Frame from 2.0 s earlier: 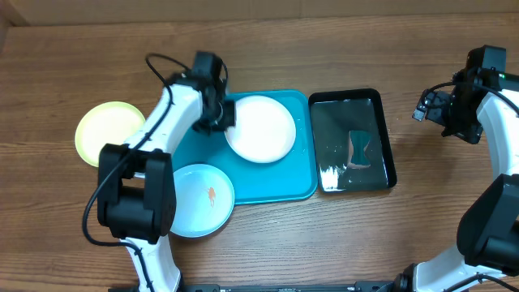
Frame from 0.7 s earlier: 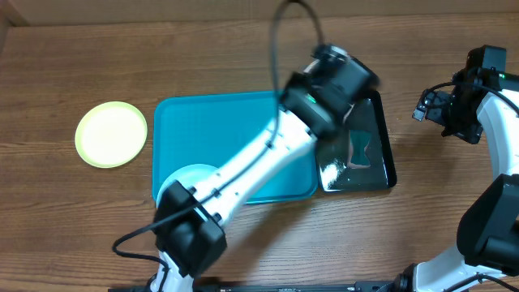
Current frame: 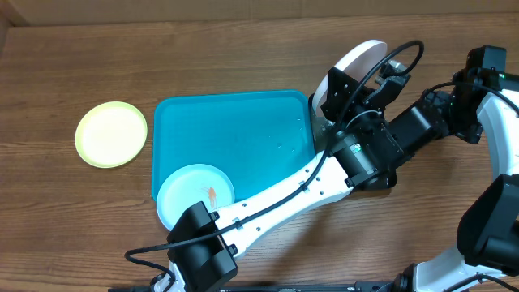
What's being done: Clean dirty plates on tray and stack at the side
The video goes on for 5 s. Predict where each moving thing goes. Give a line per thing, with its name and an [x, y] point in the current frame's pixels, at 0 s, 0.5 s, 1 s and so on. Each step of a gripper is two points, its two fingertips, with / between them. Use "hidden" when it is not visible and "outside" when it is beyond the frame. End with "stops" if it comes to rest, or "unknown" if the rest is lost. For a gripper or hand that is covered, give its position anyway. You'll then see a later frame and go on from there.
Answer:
white plate: [350, 78] [349, 94] [289, 99] [176, 100] [111, 125] [108, 134] stops
light blue plate: [195, 200] [195, 200] [195, 200] [195, 200] [195, 200] [195, 200] [195, 200] [195, 200] [195, 200] [196, 199] [201, 190]
robot's left gripper: [331, 70]/[331, 70] [318, 90]/[318, 91] [245, 97]/[245, 97] [133, 118]/[133, 118] [72, 150]/[72, 150] [77, 152]/[78, 151] [88, 161]/[109, 138] [136, 163]/[155, 151] [146, 198]/[165, 186] [157, 212]/[169, 204] [168, 214]/[168, 214]

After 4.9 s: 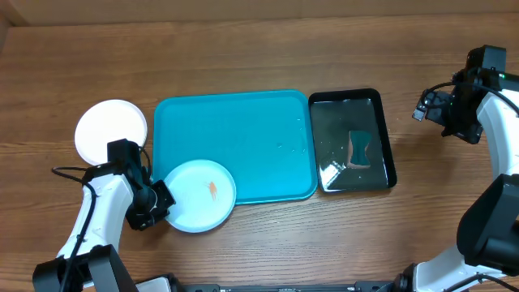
light blue plate: [198, 195] [214, 166] [238, 148] [249, 140] [250, 137] [251, 137] [256, 144] stops
robot's left gripper: [166, 216]/[166, 216] [184, 184]/[184, 184] [211, 161]/[211, 161] [210, 153]/[210, 153] [214, 143]/[214, 143] [216, 148]/[216, 148] [219, 151]/[225, 149] stops
robot's right gripper: [416, 117]/[454, 133] [416, 117]/[454, 133] [416, 117]/[454, 133] [416, 117]/[454, 133] [416, 117]/[454, 133] [416, 117]/[454, 133] [400, 113]/[434, 131] [388, 106]/[411, 114] [354, 138]/[382, 140] [350, 150]/[374, 152] [351, 152]/[368, 153]

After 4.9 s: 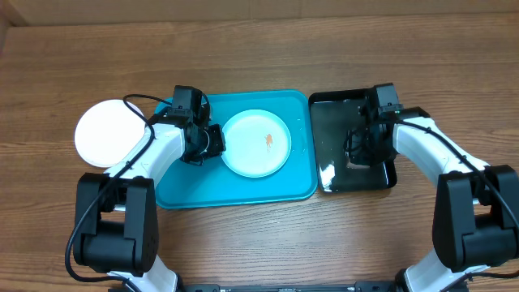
robot's right gripper: [349, 152]/[371, 153] [351, 152]/[368, 153] [352, 154]/[369, 155] [352, 154]/[369, 156] [352, 154]/[369, 156] [352, 154]/[369, 156] [352, 154]/[369, 156] [354, 155]/[367, 156] [353, 149]/[366, 150] [354, 148]/[364, 149] [361, 149]/[362, 149]

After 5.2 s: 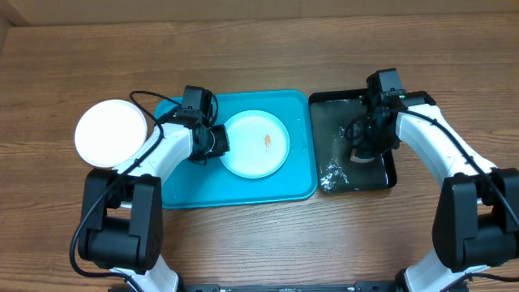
green and pink sponge: [362, 144] [363, 147] [365, 146] [362, 140] [346, 143] [297, 127] [266, 136] [270, 140] [268, 141] [271, 137] [292, 122]
robot's right gripper: [362, 144]/[362, 144] [362, 147]/[363, 147] [364, 141]/[364, 141] [356, 140]/[356, 140] [355, 136]/[355, 136] [301, 120]/[301, 120] [265, 136]/[265, 136] [273, 135]/[273, 135] [271, 137]/[271, 137] [244, 149]/[244, 149] [282, 116]/[282, 116]

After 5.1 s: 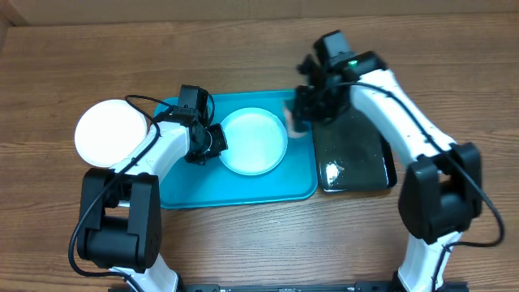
light blue plate: [253, 141] [253, 141] [253, 141] [253, 141] [253, 142] [253, 144] [283, 111] [322, 90] [375, 88] [369, 88] [364, 91]
green and pink sponge: [296, 119] [360, 132] [360, 143] [358, 141] [358, 141] [358, 141] [358, 141] [358, 141] hidden hidden hidden
robot's left gripper: [218, 150]/[218, 150] [218, 150]/[218, 150] [218, 150]/[219, 150] [216, 149]/[222, 147] [221, 152]/[221, 152] [217, 144]/[217, 144] [231, 92]/[231, 92] [282, 91]/[283, 91] [345, 83]/[345, 83] stops
robot's right gripper: [299, 119]/[299, 119] [356, 131]/[357, 131] [348, 140]/[366, 139] [376, 106]/[400, 112] [420, 106]/[456, 125] stops

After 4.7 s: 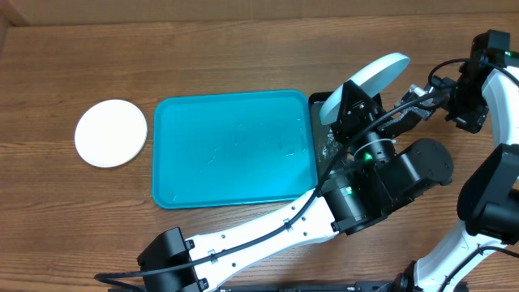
light blue plate: [364, 88] [363, 92] [291, 98] [220, 103] [148, 108] [104, 130] [106, 132] [110, 132] stops
robot's left gripper: [347, 82]/[347, 82] [343, 88]/[343, 88] [300, 108]/[300, 108] [233, 101]/[233, 101] [120, 137]/[120, 137] [77, 159]/[77, 159] [85, 164]/[86, 162] [87, 168]/[107, 137] [124, 143]/[149, 119] [154, 130]/[182, 112] [155, 130]/[183, 112]

